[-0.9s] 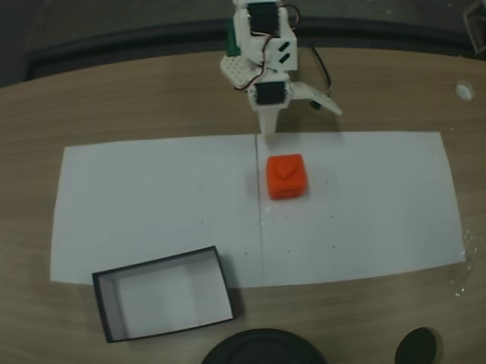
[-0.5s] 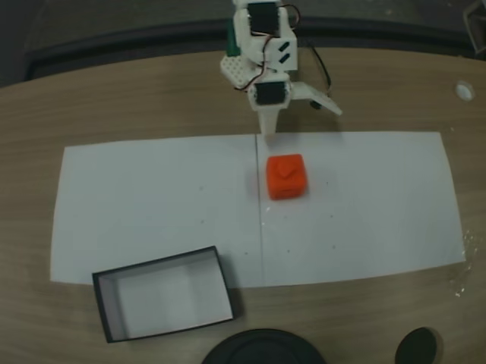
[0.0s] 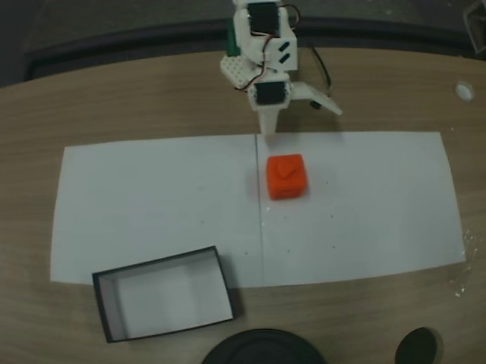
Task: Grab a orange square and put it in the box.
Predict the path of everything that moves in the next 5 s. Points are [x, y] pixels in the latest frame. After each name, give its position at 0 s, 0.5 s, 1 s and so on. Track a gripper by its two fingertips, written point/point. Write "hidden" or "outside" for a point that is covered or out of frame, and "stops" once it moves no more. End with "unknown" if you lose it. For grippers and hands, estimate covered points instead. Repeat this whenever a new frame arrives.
orange cube: [286, 177] [286, 177] [282, 178] [281, 178] [281, 178] [281, 179] [275, 188] [201, 239] [179, 294] [183, 299] [184, 298]
gripper: [272, 155]/[272, 155] [300, 161]/[292, 157] [278, 159]/[271, 153] [279, 157]/[267, 144] [281, 186]/[268, 158] [279, 198]/[268, 169] [279, 215]/[274, 199] [166, 278]/[171, 262] [166, 322]/[170, 305] [167, 310]/[180, 267] [165, 258]/[166, 257]

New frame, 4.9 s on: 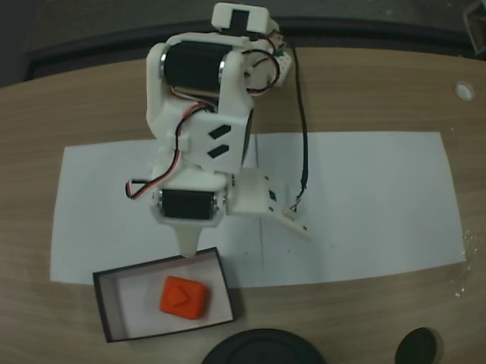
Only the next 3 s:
gripper: [180, 282]/[181, 276] [269, 85]/[269, 85] [281, 64]/[281, 64] [280, 59]/[280, 59] [281, 113]/[281, 113] [277, 160]/[277, 160] [274, 155]/[274, 155]

